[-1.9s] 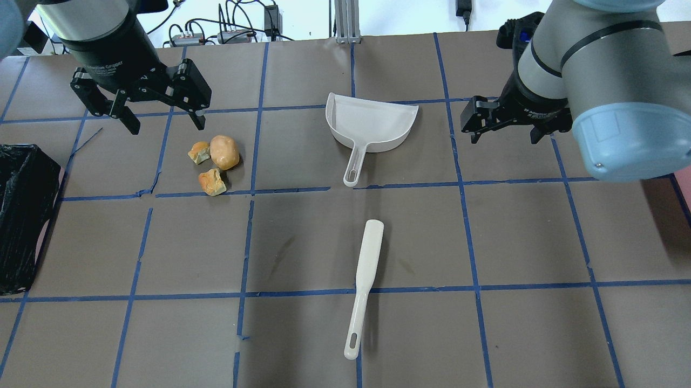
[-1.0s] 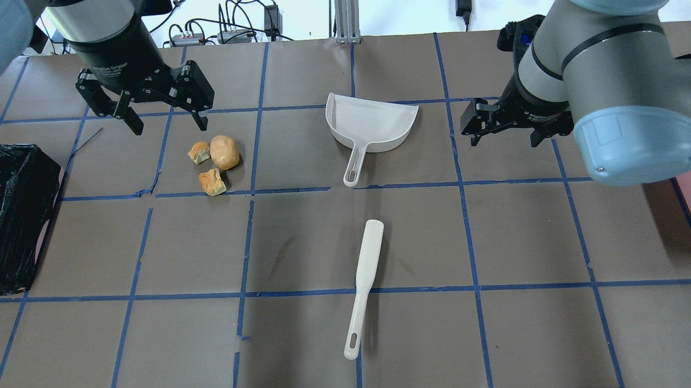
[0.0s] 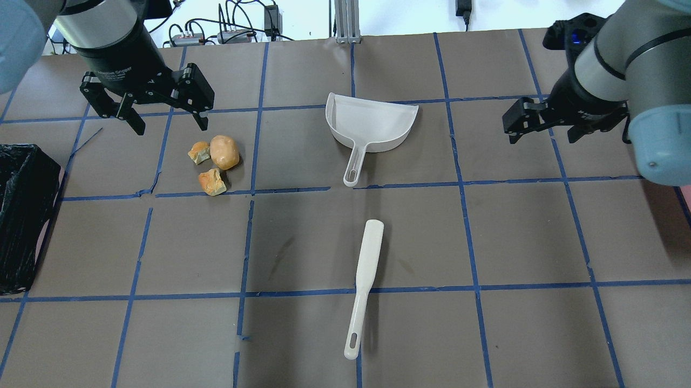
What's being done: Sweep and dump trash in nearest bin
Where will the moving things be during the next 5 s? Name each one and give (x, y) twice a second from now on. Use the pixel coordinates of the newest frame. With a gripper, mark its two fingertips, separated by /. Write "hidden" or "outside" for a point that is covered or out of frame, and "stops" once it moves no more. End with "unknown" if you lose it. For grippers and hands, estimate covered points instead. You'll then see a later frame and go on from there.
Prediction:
white dustpan: (369, 129) (369, 129) (369, 129) (369, 129) (369, 129) (369, 129) (369, 129) (372, 126) (359, 113) (322, 101) (269, 98)
robot's left gripper: (149, 133)/(206, 129) (181, 141)/(235, 138) (281, 136)/(326, 138) (334, 149)/(375, 150) (335, 161)/(374, 163) (340, 169)/(377, 171) (343, 170)/(377, 172) (354, 172)/(369, 173) (351, 160)/(365, 161) (291, 142)/(305, 143) (221, 139)/(235, 144)
robot's right gripper: (515, 138)/(569, 138) (537, 136)/(591, 135) (533, 136)/(587, 136) (531, 136)/(583, 136) (531, 136)/(583, 137) (530, 137)/(583, 137) (530, 137)/(583, 138) (530, 138)/(582, 139) (530, 139)/(582, 139) (529, 139)/(582, 140) (519, 150)/(573, 154)

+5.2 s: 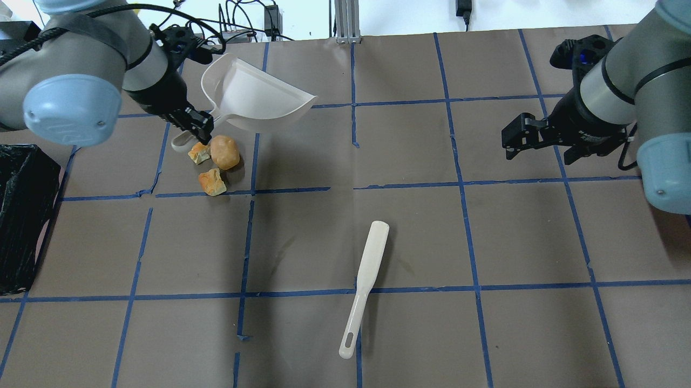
white dustpan: (249, 99) (192, 111) (146, 138) (127, 154) (127, 164) (132, 174) (136, 179) stops
robot's left gripper: (196, 137)/(209, 143) (125, 140)/(133, 149) (74, 158)/(78, 168) (51, 169)/(51, 180) (55, 171)/(54, 182) (63, 180)/(62, 191) (69, 184)/(68, 195) stops
robot's right gripper: (507, 154)/(561, 160) (456, 178)/(509, 187) (427, 215)/(476, 229) (409, 241)/(454, 260) (383, 255)/(425, 278) (356, 263)/(393, 285) (347, 272)/(384, 294) (347, 286)/(384, 309) (346, 293)/(382, 316) (337, 296)/(372, 318) (340, 293)/(375, 313)

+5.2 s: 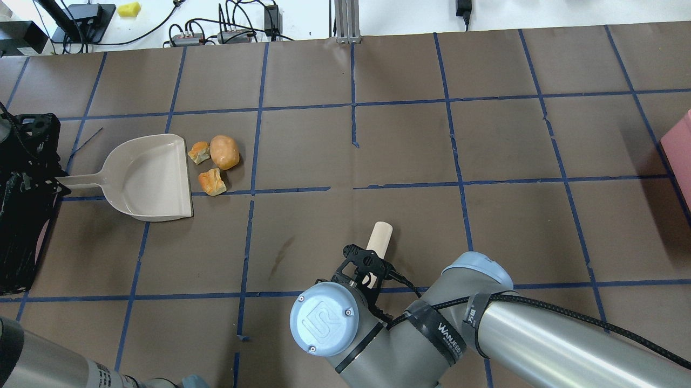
white hand brush: (364, 287) (364, 287) (364, 287) (363, 283) (336, 245) (306, 214) (268, 184) (251, 183) (238, 178) (225, 178) (204, 187)
robot's right gripper: (341, 294)/(376, 313) (340, 301)/(374, 320) (347, 308)/(362, 316) (343, 302)/(355, 309) (321, 267)/(333, 271) (297, 235)/(309, 235) (262, 200)/(274, 199) (251, 196)/(262, 193) (235, 184)/(246, 181) (220, 185)/(231, 183) (194, 199)/(205, 198)

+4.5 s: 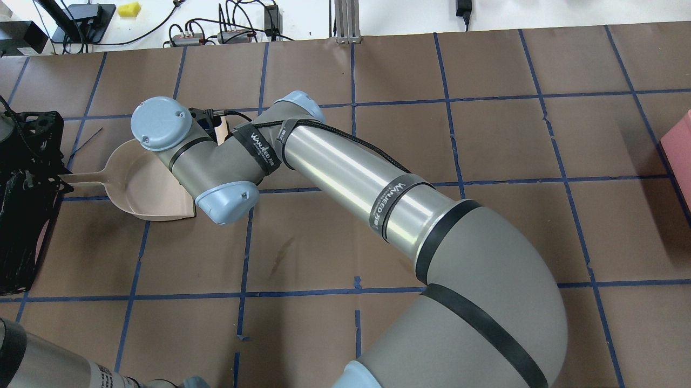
white hand brush: (226, 178) (204, 187) (201, 188) (199, 189) (227, 188) (207, 209) (180, 225) (155, 237) (149, 234) (153, 230) (164, 223)
robot's right gripper: (220, 185)/(231, 183) (194, 199)/(206, 198) (164, 208)/(176, 210) (174, 194)/(187, 196) (226, 197)/(237, 196) (221, 221)/(232, 220) (185, 247)/(198, 245) (148, 262)/(161, 262) (133, 258)/(147, 260) (149, 254)/(162, 255) (167, 247)/(180, 248)

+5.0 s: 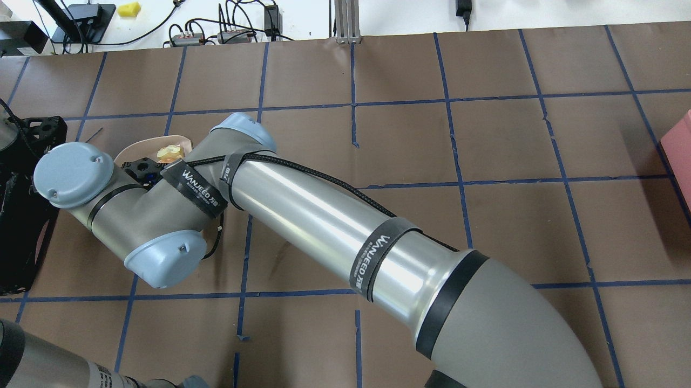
white dustpan: (145, 180) (153, 177) (146, 159) (137, 139) (110, 121) (57, 115) (17, 140) (5, 160) hidden hidden hidden
white hand brush: (165, 222) (189, 208) (232, 215) (278, 225) (318, 240) (346, 260) (356, 272) (358, 279) stops
round brown bun: hidden hidden hidden hidden (113, 124) (46, 133) hidden hidden hidden hidden hidden
small bread chunk: (171, 154) hidden hidden hidden (114, 99) (47, 104) hidden hidden hidden hidden hidden
larger bread chunk: hidden hidden hidden hidden (133, 141) (69, 140) hidden hidden hidden hidden hidden
robot's left gripper: (81, 187)/(80, 198) (91, 188)/(90, 199) (100, 187)/(99, 198) (91, 177)/(92, 187) (60, 167)/(64, 177) outside/(5, 178) outside outside outside outside outside
robot's right gripper: (169, 246)/(182, 246) (199, 235)/(212, 235) (246, 229)/(259, 229) (281, 234)/(294, 234) (310, 256)/(323, 256) (337, 284)/(351, 284) (352, 296)/(366, 296) (355, 305)/(369, 305) stops

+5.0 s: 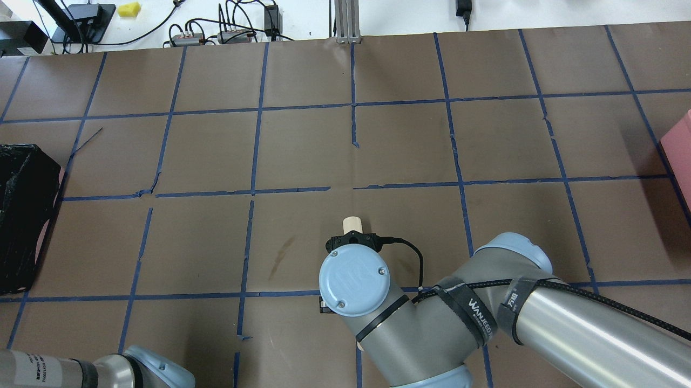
white dustpan: hidden hidden hidden hidden hidden (9, 131) (25, 102) (97, 80) (177, 80) (243, 84) (297, 87)
robot's left gripper: outside outside outside outside outside outside outside (6, 105)/(14, 117) (110, 115)/(120, 124) (190, 122)/(202, 129) (256, 126)/(269, 131)
robot's right gripper: (355, 308)/(368, 307) (356, 309)/(369, 308) (352, 310)/(372, 309) (349, 307)/(376, 306) (352, 275)/(389, 271) (365, 229)/(412, 222) (398, 189)/(448, 182) (446, 151)/(500, 144) (474, 133)/(530, 124) (481, 132)/(536, 122) (486, 133)/(541, 120)

